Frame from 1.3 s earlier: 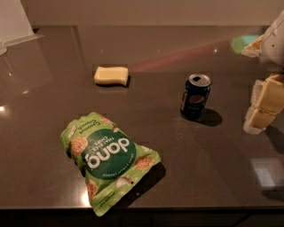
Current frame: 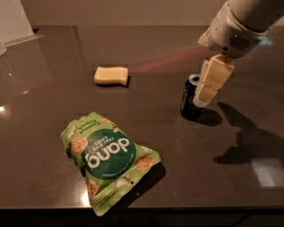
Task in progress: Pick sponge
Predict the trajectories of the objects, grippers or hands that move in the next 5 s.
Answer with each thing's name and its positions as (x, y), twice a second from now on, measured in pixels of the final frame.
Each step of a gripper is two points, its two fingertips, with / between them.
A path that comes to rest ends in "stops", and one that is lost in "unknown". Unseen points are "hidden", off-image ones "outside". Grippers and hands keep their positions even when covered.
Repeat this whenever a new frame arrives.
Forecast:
yellow sponge: (111, 76) (111, 76) (111, 76) (111, 76) (111, 76) (111, 76) (111, 76) (110, 77) (110, 76) (112, 70) (110, 55)
robot gripper: (198, 104)/(200, 42) (171, 95)/(176, 40) (150, 90)/(157, 41) (133, 88)/(141, 44) (122, 89)/(130, 48) (117, 91)/(124, 52) (115, 92)/(121, 56) (115, 91)/(120, 64) (118, 85)/(120, 69) (121, 76)/(123, 64) (120, 62)/(123, 49)

